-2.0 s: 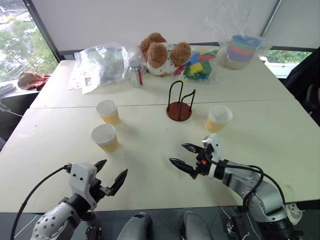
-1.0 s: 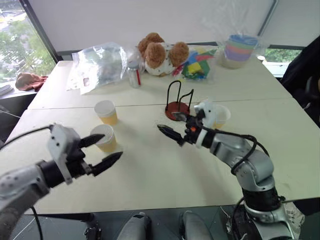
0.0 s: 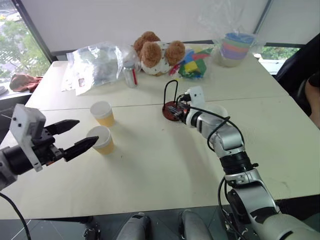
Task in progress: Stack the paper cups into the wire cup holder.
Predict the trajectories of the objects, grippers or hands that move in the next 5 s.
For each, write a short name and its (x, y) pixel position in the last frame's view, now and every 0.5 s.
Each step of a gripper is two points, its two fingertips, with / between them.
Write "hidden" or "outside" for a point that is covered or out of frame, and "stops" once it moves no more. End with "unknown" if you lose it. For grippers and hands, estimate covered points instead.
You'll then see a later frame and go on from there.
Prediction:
wire cup holder with wooden base: (176, 103) (162, 102) (158, 132) (156, 135) (156, 136) (156, 136) (151, 137) stops
yellow and white paper cup: (214, 118) (214, 118) (214, 118) (213, 117) (213, 117) (212, 116) (204, 71) (165, 99) (153, 105) (150, 128) (151, 133)
yellow and white paper cup: (101, 140) (101, 140) (100, 140) (100, 140) (100, 141) (100, 141) (94, 143) stops
yellow and white paper cup: (103, 114) (103, 114) (102, 114) (102, 114) (102, 114) (102, 114) (96, 116) stops
left gripper: (80, 121)/(99, 136) (81, 122)/(99, 137) (89, 122)/(105, 140) (97, 124)/(111, 142) (106, 125)/(119, 145) (116, 127)/(126, 149) (103, 128)/(114, 149) (104, 129)/(116, 151) (104, 128)/(117, 149) (106, 124)/(118, 146) (76, 122)/(89, 144)
right gripper: (173, 105)/(167, 107) (163, 106)/(162, 108) (161, 133)/(159, 136) (174, 130)/(173, 134) (193, 123)/(191, 128) (211, 116)/(209, 121) (206, 73)/(205, 79) (170, 103)/(170, 109) (159, 106)/(158, 114) (149, 107)/(159, 121) (168, 101)/(173, 117)

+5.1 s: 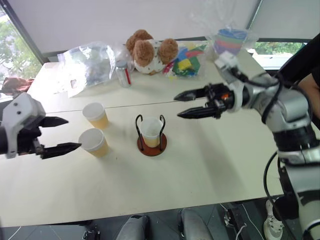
yellow and white paper cup: (94, 143) (97, 141) (97, 141) (103, 122) (117, 110) (133, 113) (150, 115) (155, 127) stops
yellow and white paper cup: (96, 116) (99, 115) (99, 115) (101, 114) (101, 114) (101, 114) (101, 114) (101, 114) (101, 114) (101, 114) (120, 104)
left gripper: (69, 121)/(82, 144) (84, 131)/(86, 156) (93, 138)/(93, 158) (100, 126)/(102, 132) (113, 111)/(115, 118) (130, 112)/(129, 120) (147, 113)/(144, 121) (140, 110)/(133, 125) (115, 106)/(112, 124) (97, 106)/(98, 125) (115, 98)/(118, 114)
right gripper: (174, 99)/(177, 115) (171, 117)/(173, 134) (178, 134)/(181, 154) (183, 133)/(185, 151) (190, 128)/(190, 146) (194, 124)/(192, 142) (199, 120)/(195, 137) (195, 117)/(192, 135) (189, 114)/(187, 133) (184, 111)/(183, 131) (191, 111)/(190, 131)

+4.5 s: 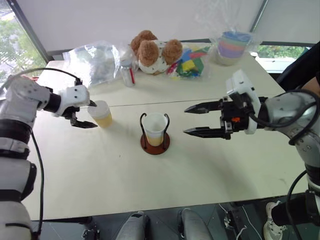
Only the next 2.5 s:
yellow and white paper cup: (101, 114) (120, 104) (138, 93) (152, 102) (155, 111) (154, 120)
left gripper: (97, 106)/(98, 125) (115, 98)/(118, 114) (134, 91)/(138, 103) (146, 100)/(150, 111) (151, 108)/(150, 119) (144, 83)/(144, 101)
right gripper: (184, 111)/(183, 131) (191, 111)/(190, 131) (198, 111)/(196, 131) (199, 114)/(198, 133) (199, 116)/(196, 135) (197, 115)/(193, 132)

